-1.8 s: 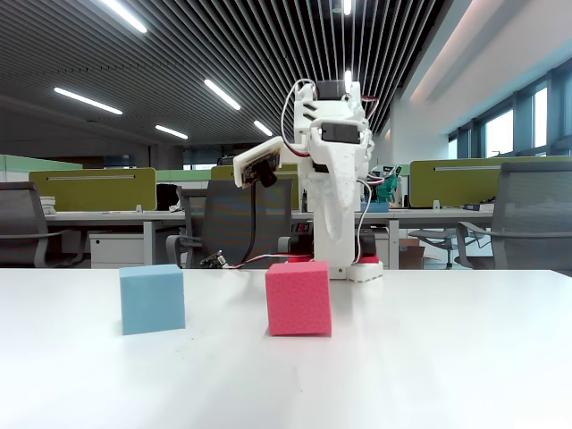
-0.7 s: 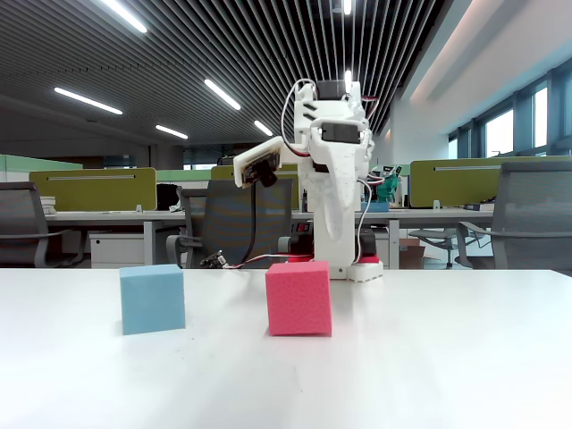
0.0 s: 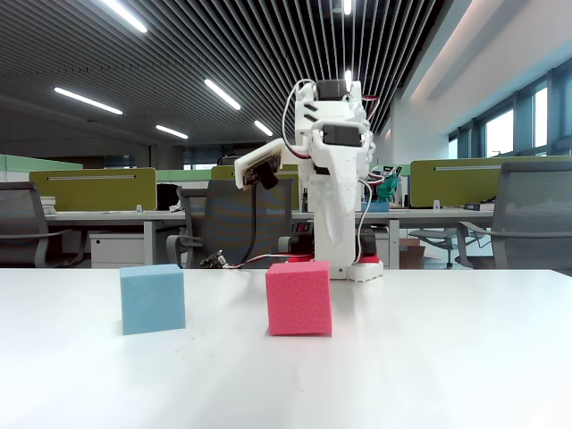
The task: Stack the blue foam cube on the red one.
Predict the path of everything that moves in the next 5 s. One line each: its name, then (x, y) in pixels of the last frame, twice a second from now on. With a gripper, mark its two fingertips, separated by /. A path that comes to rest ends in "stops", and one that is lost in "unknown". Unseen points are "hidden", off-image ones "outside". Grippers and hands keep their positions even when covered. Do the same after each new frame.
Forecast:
blue foam cube: (153, 299) (153, 299) (153, 299) (153, 299) (153, 300) (153, 300) (154, 300) (148, 295) (147, 205) (247, 140) (270, 181)
white robot gripper: (348, 213)/(337, 241) (290, 141)/(287, 182) (222, 120)/(227, 159) (154, 173)/(166, 193) (129, 217)/(147, 227) (136, 254)/(153, 253) (142, 290)/(159, 280) (139, 285)/(156, 276) (137, 187)/(156, 194) (239, 113)/(251, 130) (262, 159)/(271, 170)

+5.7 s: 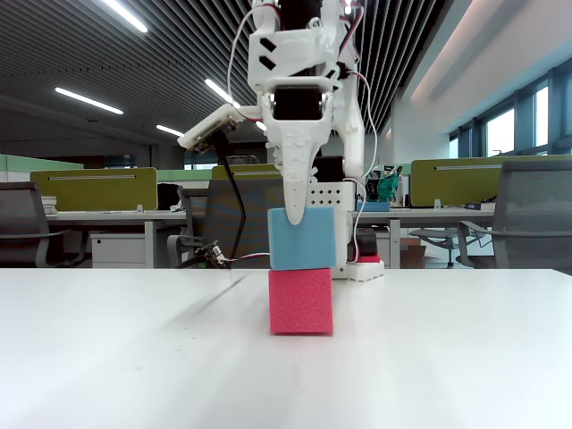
white robot gripper: (295, 223)/(299, 227) (295, 218)/(299, 222) (302, 172)/(303, 195) (328, 123)/(322, 161) (353, 182)/(343, 210) (360, 220)/(347, 239) (362, 224)/(349, 244) (365, 218)/(349, 242) stops

